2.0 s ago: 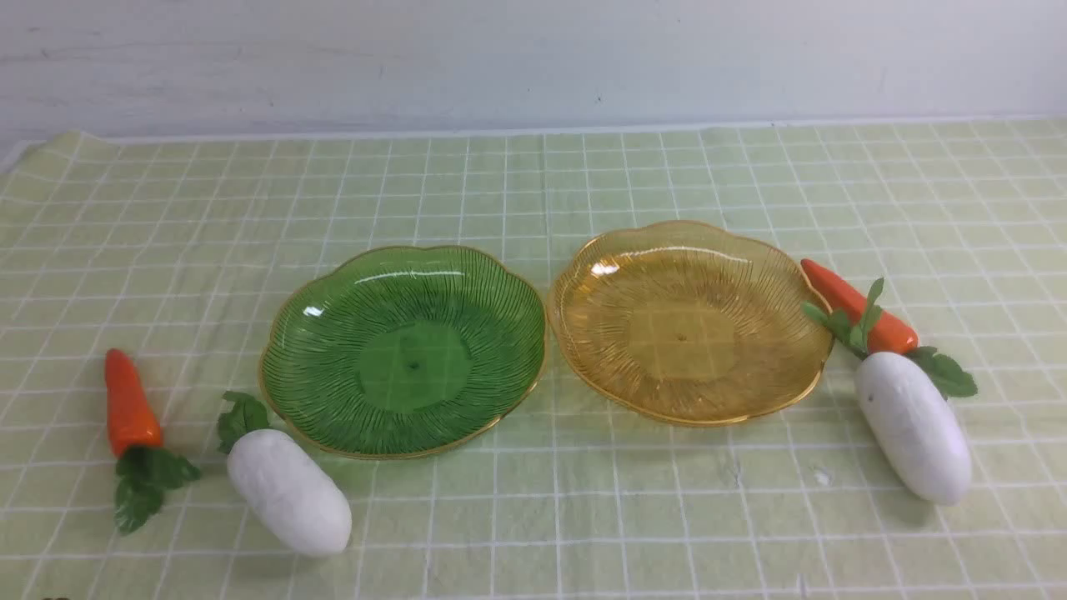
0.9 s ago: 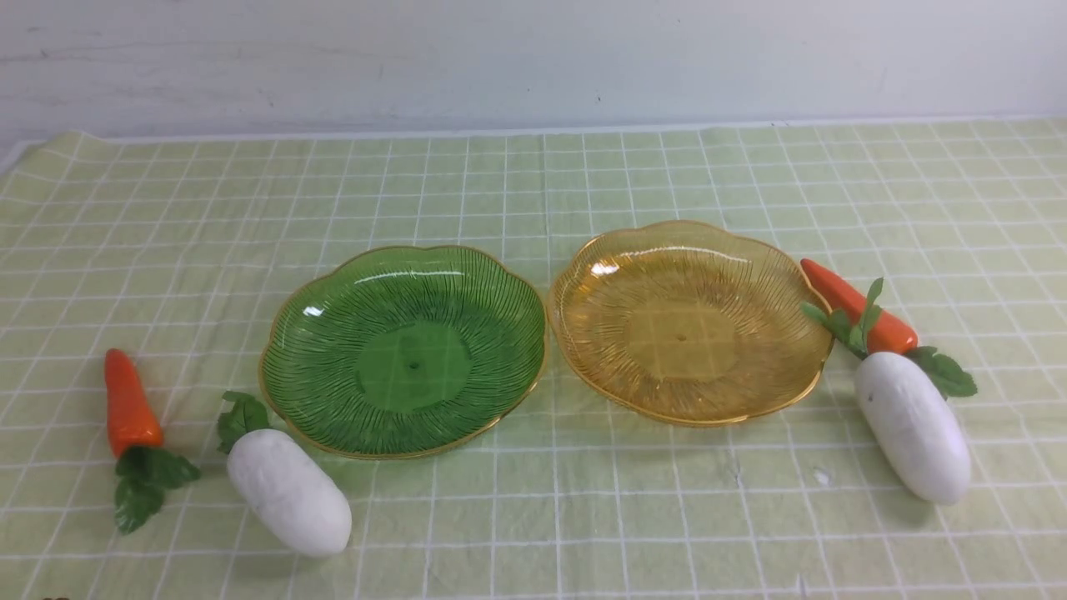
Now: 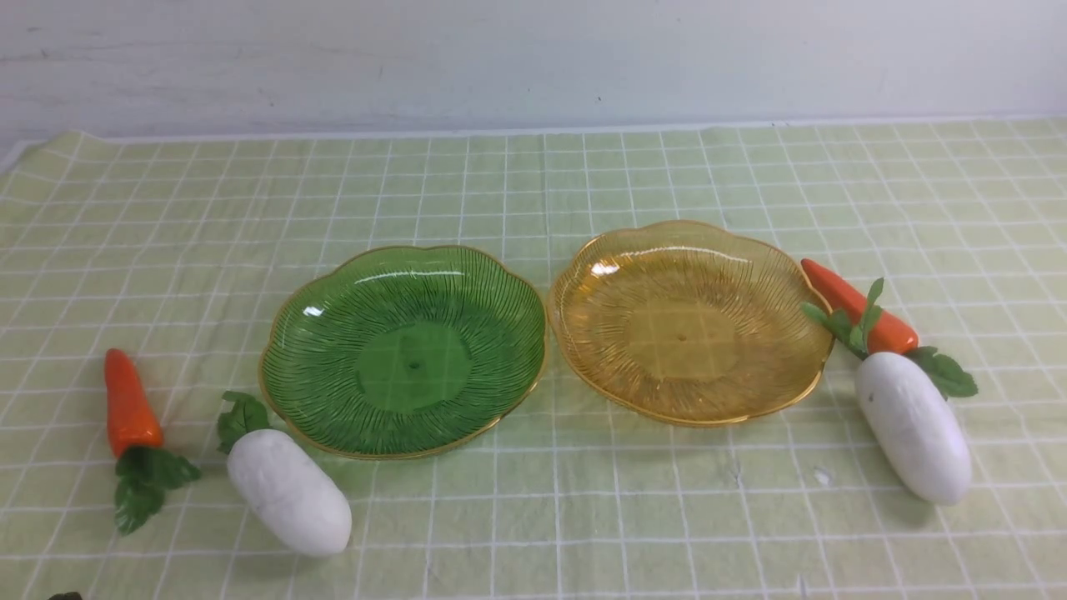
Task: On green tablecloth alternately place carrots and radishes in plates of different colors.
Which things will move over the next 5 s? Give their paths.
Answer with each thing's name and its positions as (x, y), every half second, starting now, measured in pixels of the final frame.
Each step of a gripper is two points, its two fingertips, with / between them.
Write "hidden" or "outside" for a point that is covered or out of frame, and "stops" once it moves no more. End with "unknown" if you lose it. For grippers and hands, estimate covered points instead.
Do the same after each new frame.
white radish: (904, 412) (904, 412) (904, 412) (904, 412) (904, 412) (905, 409) (824, 275) (749, 259) (738, 309) stops
robot's left gripper: outside (135, 581)/(135, 581) (188, 568)/(188, 568) outside outside stops
robot's right gripper: outside outside outside (1012, 399)/(1030, 398) (911, 415)/(989, 411) (899, 464)/(953, 461) (858, 321)/(913, 319) (741, 309)/(797, 295) (815, 283)/(886, 261) (877, 351)/(940, 345) (898, 370)/(930, 365)

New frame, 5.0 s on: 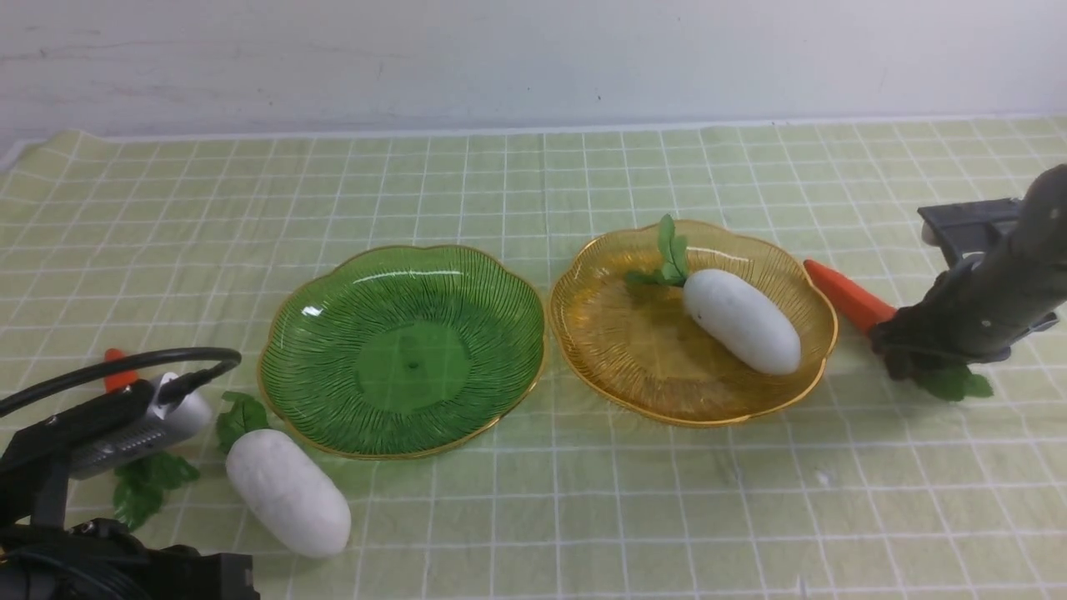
white radish: (283, 482) (283, 482) (283, 482) (283, 482) (283, 482) (283, 482) (283, 482) (276, 510) (238, 483) (353, 362) (602, 322)
orange carrot: (899, 335) (915, 228) (504, 265) (460, 345) (454, 344) stops
robot's left gripper: outside outside (231, 598)/(243, 596) (229, 595)/(245, 591) (203, 583)/(242, 572) (204, 514)/(271, 491) (243, 500)/(300, 464) (251, 503)/(300, 474) (198, 505)/(261, 490) (305, 347)/(363, 331) (614, 312)/(667, 302)
robot's right gripper: (898, 370)/(930, 365) (897, 263)/(932, 264) (505, 307)/(533, 296) (453, 320)/(506, 290) (517, 238)/(567, 210) (734, 286)/(735, 285) (846, 422)/(846, 421) (879, 481)/(879, 480) (887, 479)/(887, 479) (882, 469)/(882, 468) (882, 468)/(882, 468)

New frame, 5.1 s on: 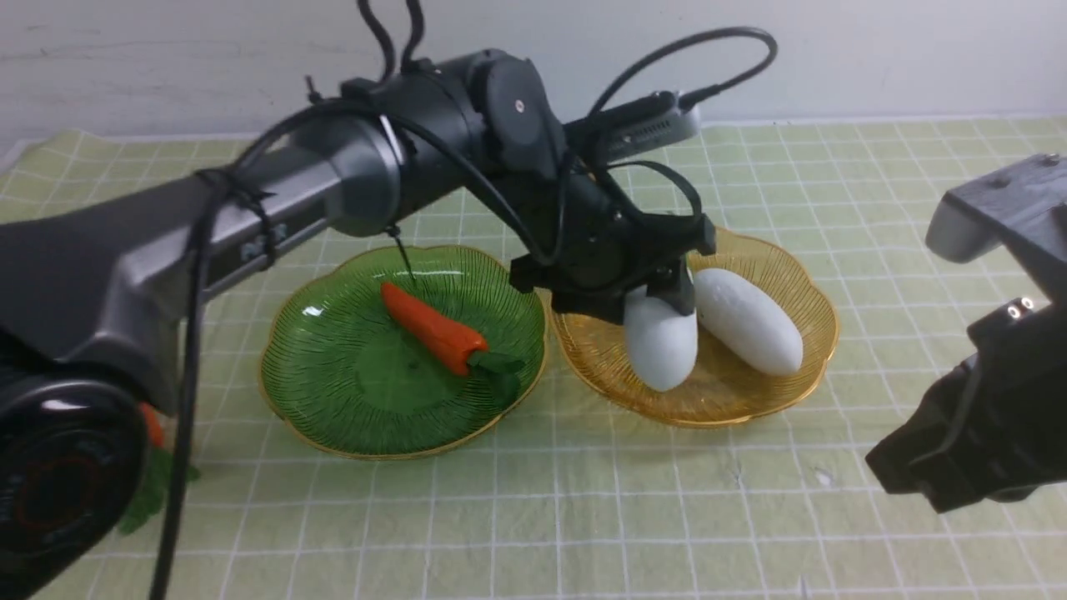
orange carrot: (140, 440) (140, 440) (140, 440) (140, 440) (141, 440) (168, 404) (236, 361) (398, 383) stops
robot's left gripper: (635, 315)/(688, 305) (644, 306)/(704, 290) (360, 222)/(400, 212) (88, 304)/(130, 297) (88, 429)/(160, 416) (75, 416)/(120, 412) (259, 351)/(299, 342) (345, 361)/(401, 354) (347, 379)/(395, 372) (356, 378)/(380, 375) (354, 382)/(377, 379)
robot's right gripper: (882, 468)/(882, 468) (885, 499)/(885, 499) (881, 504)/(881, 504) (878, 498)/(878, 498) (878, 498)/(878, 498) (874, 488)/(874, 488) (870, 486)/(871, 485) (869, 482)/(869, 482) (930, 457)/(930, 457) outside outside

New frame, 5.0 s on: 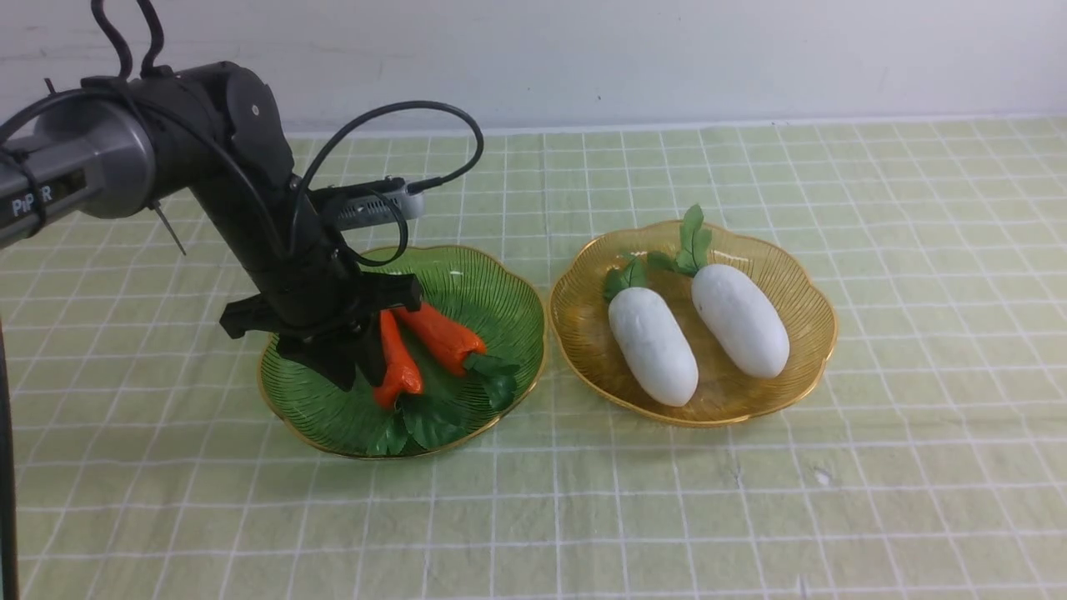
robot's left gripper: (354, 382)/(377, 379) (359, 381)/(359, 381) (354, 381)/(354, 381) (325, 387)/(325, 387) (303, 264)/(303, 264) (91, 86)/(91, 86) outside outside (52, 485)/(52, 485) (67, 578)/(67, 578) outside

